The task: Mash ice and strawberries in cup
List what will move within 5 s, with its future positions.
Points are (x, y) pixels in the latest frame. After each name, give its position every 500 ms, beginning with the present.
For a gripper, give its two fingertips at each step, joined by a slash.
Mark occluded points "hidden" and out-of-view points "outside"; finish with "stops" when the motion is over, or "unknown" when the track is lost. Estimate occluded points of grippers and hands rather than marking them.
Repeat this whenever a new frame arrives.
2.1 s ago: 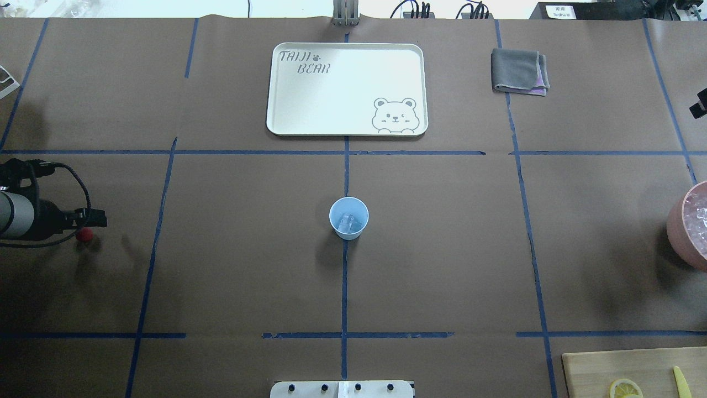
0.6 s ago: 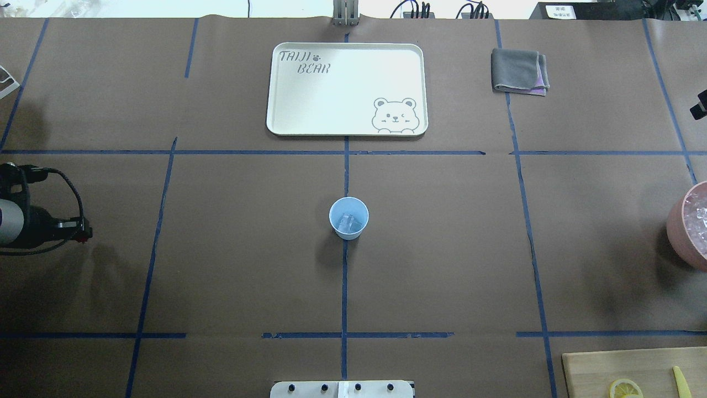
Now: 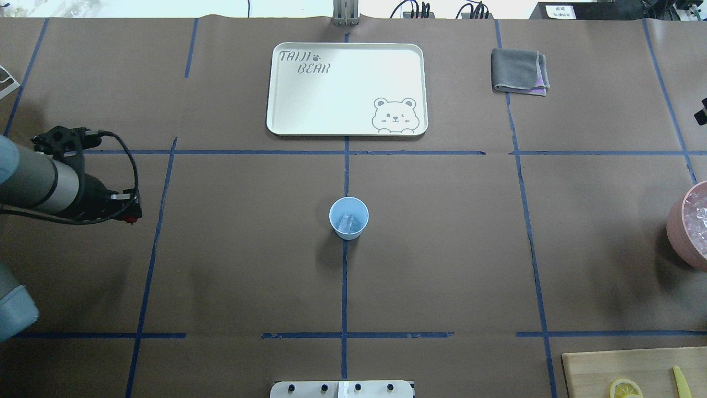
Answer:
red strawberry: (130, 218) (234, 218) (332, 219) (343, 217) (349, 216) stops
robot's left gripper: (125, 215)/(141, 212) (245, 216)/(261, 212) (324, 218)/(339, 214) (335, 215)/(349, 211) (340, 211)/(355, 206) (326, 208)/(367, 196) (260, 182)/(307, 177) (125, 144)/(173, 147) (7, 126)/(57, 134) outside/(29, 150) outside/(16, 170)
robot's right gripper: (694, 124)/outside (697, 125)/outside (699, 127)/outside (699, 127)/outside (700, 127)/outside (700, 126)/outside (701, 127)/outside outside outside stops

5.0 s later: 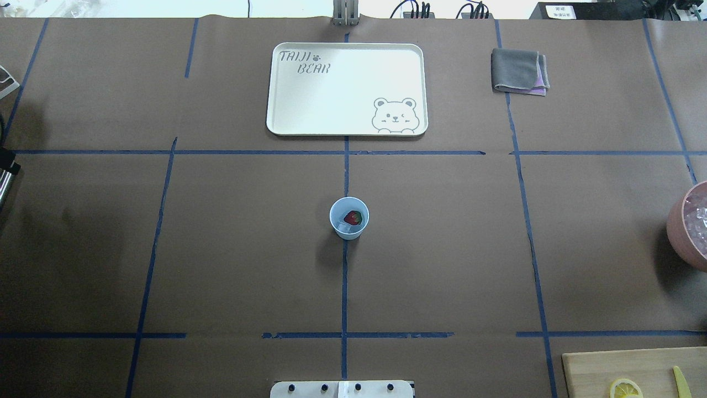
steel muddler with black tip: (3, 188) (3, 188) (3, 188) (3, 188) (3, 188) (3, 188) (3, 188) (3, 188) (4, 190) (5, 171) (27, 127)
robot's left gripper: outside/(16, 170) outside/(9, 179) outside/(12, 178) outside/(15, 175) outside/(17, 176) outside/(24, 182) outside/(22, 187) outside/(19, 188) (1, 184)/(12, 185) outside/(10, 167) (23, 110)/(35, 112)

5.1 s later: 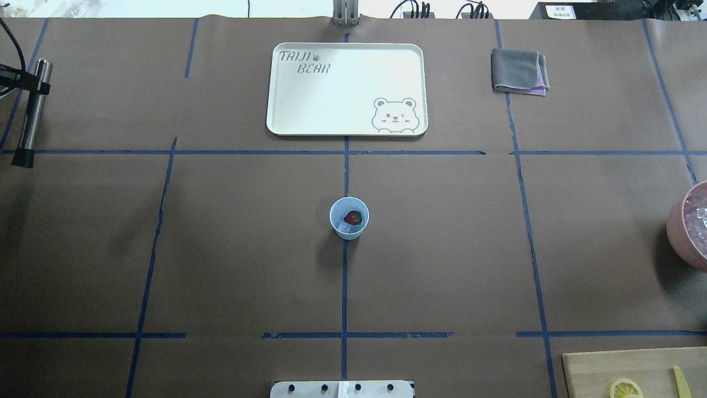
steel muddler with black tip: (33, 114) (92, 87) (153, 85) (215, 99) (272, 122) (284, 138) (306, 156) (328, 162) (338, 164) (342, 168) (344, 172)
robot's left gripper: (35, 89)/(47, 92) (97, 57)/(109, 61) (154, 48)/(165, 51) (217, 71)/(229, 74) (263, 90)/(276, 93) (274, 109)/(288, 114) (296, 132)/(311, 138) (325, 134)/(340, 140) (330, 138)/(345, 144) (334, 144)/(348, 149) (338, 146)/(351, 152)

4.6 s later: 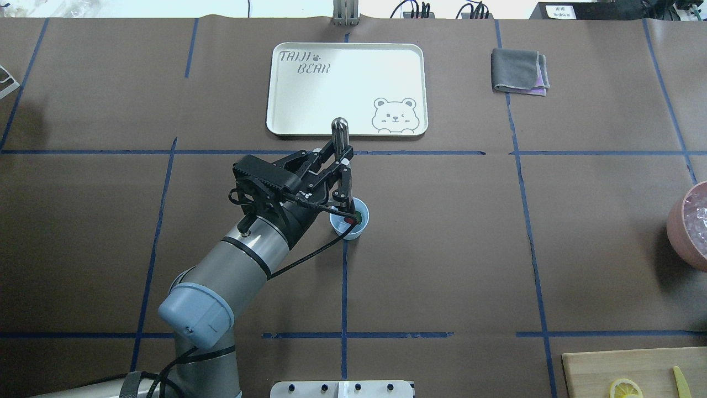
steel muddler with black tip: (344, 169) (345, 172) (346, 175) (347, 178) (347, 180) (347, 182) (347, 182) (347, 182) (348, 177) (342, 141) (314, 95)
robot's left gripper: (335, 144)/(349, 150) (337, 147)/(351, 152) (337, 150)/(351, 155) (340, 155)/(353, 161) (339, 159)/(352, 165) (339, 161)/(352, 167) (339, 163)/(352, 168) (338, 163)/(351, 168) (341, 156)/(354, 162) (337, 124)/(352, 130) (305, 69)/(320, 74)

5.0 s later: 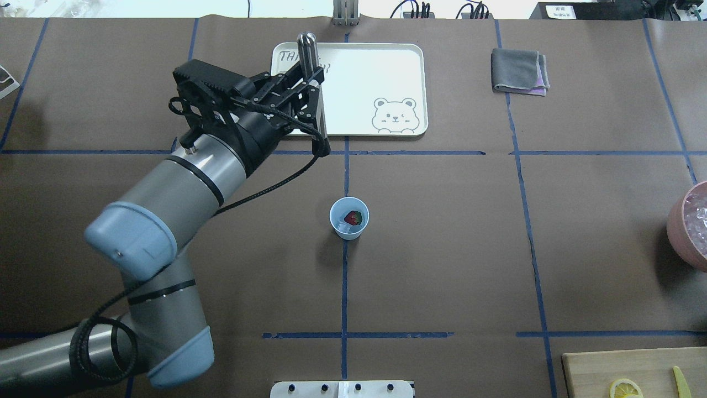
steel muddler with black tip: (314, 95) (231, 75) (160, 98) (103, 155) (38, 187) hidden hidden hidden hidden (1, 182) (1, 182)
robot's left gripper: (304, 69)/(320, 74) (229, 38)/(242, 41) (155, 67)/(168, 69) (108, 134)/(121, 135) (36, 161)/(50, 163) outside outside outside outside outside outside/(6, 176)

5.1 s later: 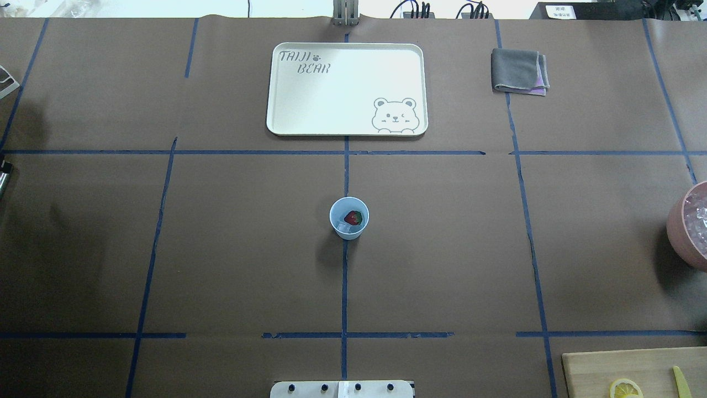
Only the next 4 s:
robot's left gripper: outside/(7, 170) outside outside outside outside stops

